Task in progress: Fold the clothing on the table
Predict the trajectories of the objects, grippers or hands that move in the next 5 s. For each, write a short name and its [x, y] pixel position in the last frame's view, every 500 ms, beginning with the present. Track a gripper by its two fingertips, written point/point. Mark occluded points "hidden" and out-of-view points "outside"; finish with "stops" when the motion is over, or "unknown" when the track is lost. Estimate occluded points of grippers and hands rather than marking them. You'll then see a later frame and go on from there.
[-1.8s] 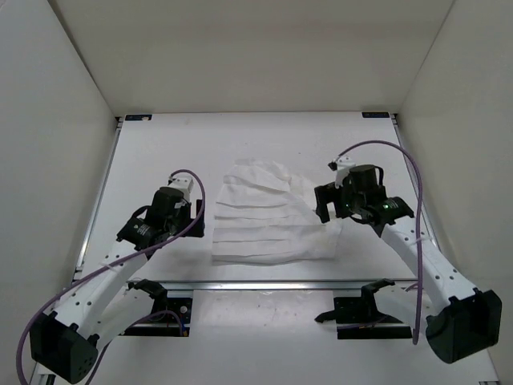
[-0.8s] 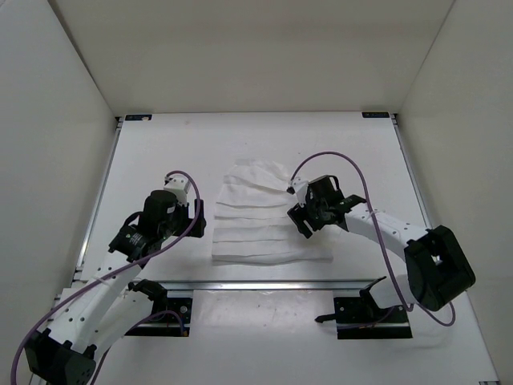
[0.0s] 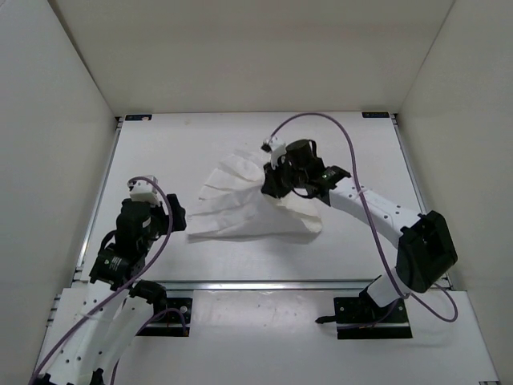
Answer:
white pleated skirt: [252, 202] [267, 128] [265, 164] [258, 196] [252, 196] [265, 207] [271, 201] [257, 181] [246, 196] [250, 185] [251, 181]
left gripper: [144, 197]/[172, 195] [140, 197]/[168, 193] [160, 189]/[187, 200] [180, 183]/[205, 207] [192, 200]/[215, 226] [208, 222]/[229, 250] [224, 217]/[232, 229] [205, 168]/[205, 170] [197, 165]/[202, 174] [194, 189]/[211, 212] [194, 200]/[215, 228]
right gripper: [263, 191]/[266, 193] [321, 133]/[322, 136] [283, 155]/[284, 158] [251, 173]/[252, 175] [281, 191]/[282, 193] [305, 232]/[306, 234] [308, 226]/[309, 229] [315, 180]/[316, 183] [304, 179]/[310, 182] [295, 201]/[313, 205] [293, 215]/[312, 218]

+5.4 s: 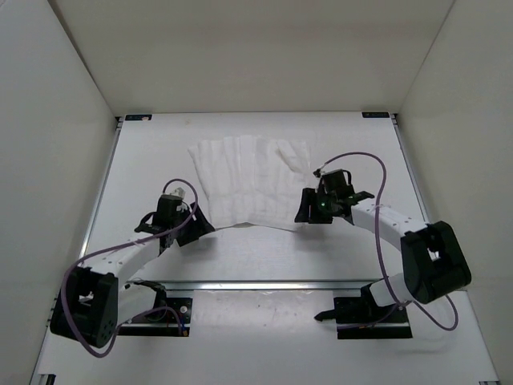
white pleated skirt: [252, 181] [252, 181] [255, 160] [248, 175] [241, 191] [247, 198] [257, 202] [259, 216] [265, 228] [263, 226] [261, 223]
left gripper: [196, 203]/[215, 229] [205, 194]/[221, 221] [215, 170]/[217, 174] [212, 153]/[213, 156] [209, 136]/[209, 138] [211, 177]/[211, 180] [215, 238]/[215, 241] [216, 251]/[216, 254] [216, 241]/[216, 244] [213, 213]/[207, 220] [202, 201]/[204, 215]
right gripper: [295, 221]/[309, 223] [293, 224]/[305, 224] [295, 179]/[298, 180] [294, 162]/[297, 163] [294, 146]/[295, 148] [298, 182]/[300, 185] [305, 236]/[307, 238] [313, 253]/[314, 255] [322, 246]/[323, 249] [311, 209]/[317, 214] [307, 204]/[320, 212]

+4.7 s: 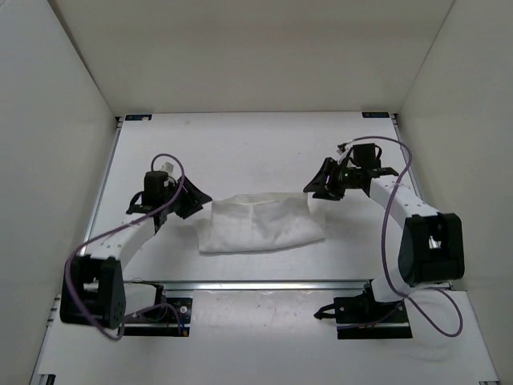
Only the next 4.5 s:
white pleated skirt: [261, 224] [261, 223] [261, 222] [266, 218] [273, 209] [266, 207] [260, 208] [259, 208] [255, 206] [252, 205]
left gripper: [212, 199]/[202, 208] [194, 202]/[206, 221] [188, 211]/[210, 235] [206, 220]/[220, 236] [231, 222]/[235, 228] [240, 222]/[240, 224] [238, 222]/[238, 225] [233, 216]/[238, 224] [224, 202]/[241, 220] [200, 186]/[229, 209]
right gripper: [304, 191]/[313, 197] [309, 215]/[325, 224] [311, 229]/[326, 238] [308, 222]/[311, 224] [298, 198]/[301, 200] [265, 208]/[267, 209] [238, 209]/[250, 209] [237, 203]/[253, 201] [244, 210]/[252, 209] [254, 208]/[256, 210]

